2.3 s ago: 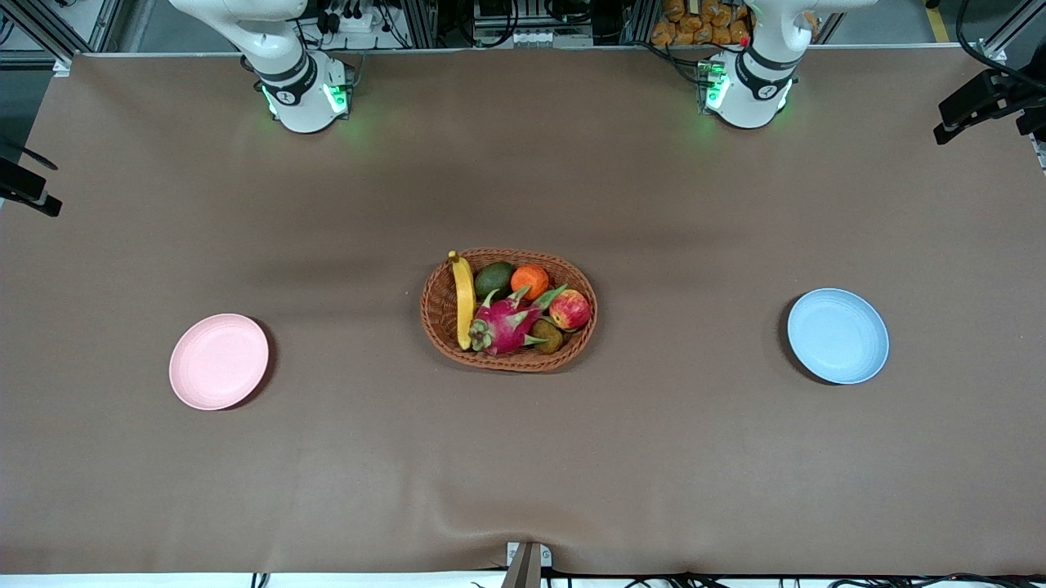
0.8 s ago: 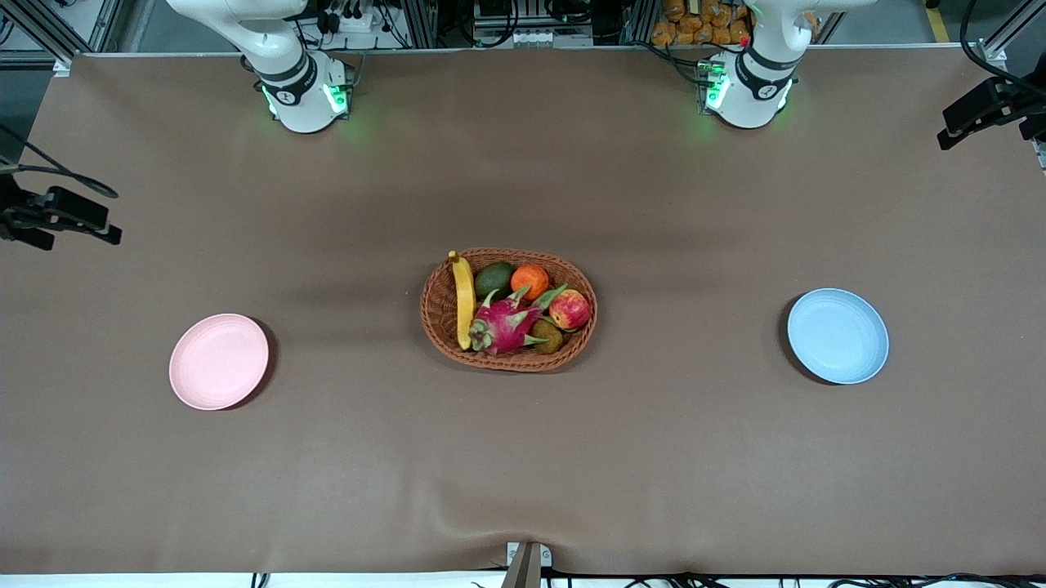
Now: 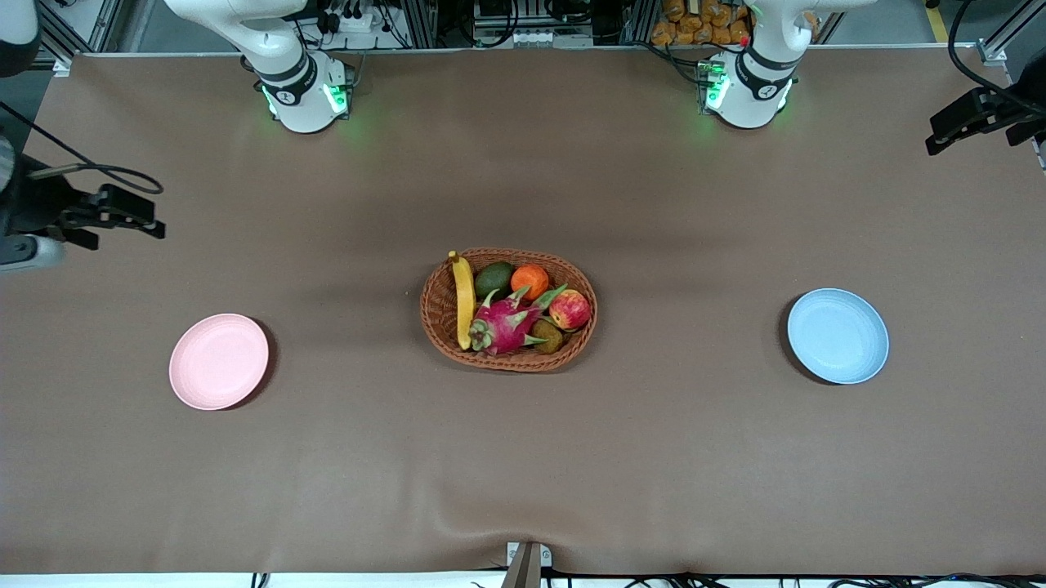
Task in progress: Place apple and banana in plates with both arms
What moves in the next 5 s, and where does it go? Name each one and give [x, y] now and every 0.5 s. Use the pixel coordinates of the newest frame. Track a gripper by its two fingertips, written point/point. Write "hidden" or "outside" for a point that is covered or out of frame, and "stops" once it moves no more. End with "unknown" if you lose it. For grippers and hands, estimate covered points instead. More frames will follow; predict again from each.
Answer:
red apple: [569, 309] [569, 309] [569, 309] [569, 309] [569, 309] [569, 309] [568, 309] [584, 305] [683, 277] [758, 288] [828, 305]
robot's left gripper: [932, 149]/[1005, 139] [884, 191]/[952, 178] [745, 266]/[796, 246] [645, 316]/[683, 287] [583, 333]/[613, 299] [567, 329]/[594, 294] [564, 330]/[592, 297] [559, 326]/[578, 304] [661, 305]/[687, 279] [819, 293]/[847, 270] [841, 320]/[863, 300]
robot's right gripper: [100, 243]/[162, 233] [153, 245]/[214, 228] [215, 265]/[272, 245] [275, 272]/[329, 247] [296, 270]/[349, 243] [308, 276]/[359, 250] [345, 283]/[390, 258] [379, 279]/[419, 248] [392, 286]/[428, 255] [433, 280]/[464, 246] [436, 280]/[472, 254]

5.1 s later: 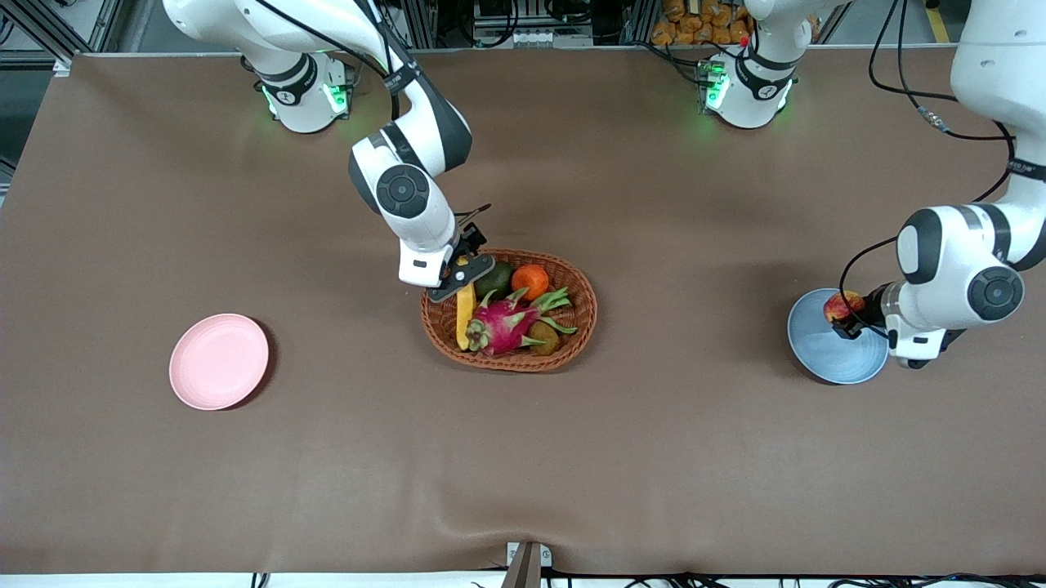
yellow banana: [464, 301] [464, 301] [466, 301] [461, 298] [440, 290] [342, 312] [225, 332] [204, 365] stops
robot's left gripper: [839, 323]/[861, 304] [836, 339]/[868, 311] [856, 311]/[898, 281] [888, 266]/[941, 238] [946, 212]/[1010, 188] [946, 211]/[1014, 193] [941, 212]/[1009, 195] [939, 212]/[1007, 195] [944, 210]/[1012, 193] [938, 210]/[1007, 194] [932, 209]/[1000, 194]
robot's right gripper: [436, 278]/[473, 254] [445, 269]/[469, 256] [452, 264]/[460, 260] [447, 261]/[456, 256] [425, 243]/[434, 238] [343, 266]/[352, 263] [208, 285]/[218, 284] [185, 326]/[195, 324] [152, 340]/[191, 333] [106, 316]/[163, 303] [36, 226]/[102, 215]

